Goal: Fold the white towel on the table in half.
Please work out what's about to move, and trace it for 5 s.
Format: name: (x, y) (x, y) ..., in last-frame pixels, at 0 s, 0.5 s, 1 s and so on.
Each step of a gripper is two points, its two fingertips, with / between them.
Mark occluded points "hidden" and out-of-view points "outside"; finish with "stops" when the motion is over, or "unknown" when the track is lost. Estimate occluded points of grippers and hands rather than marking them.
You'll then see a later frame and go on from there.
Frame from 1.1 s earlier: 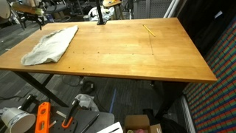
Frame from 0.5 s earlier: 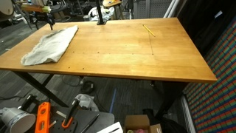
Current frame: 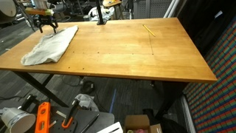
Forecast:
gripper: (55, 33)/(43, 33) (54, 35)/(41, 35) (49, 36)/(35, 35) (37, 35)/(22, 31) (38, 31)/(24, 27) (37, 33)/(23, 30) (38, 29)/(23, 25) (50, 26)/(37, 23) (62, 32)/(50, 29) (68, 35)/(56, 32) (72, 33)/(61, 31)

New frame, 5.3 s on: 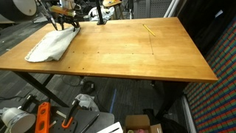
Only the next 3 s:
gripper: (75, 32)/(64, 30) (77, 32)/(66, 30) (75, 32)/(64, 30) (73, 26)/(62, 23) (78, 11)/(66, 9) (92, 12)/(81, 9) (101, 16)/(90, 13)

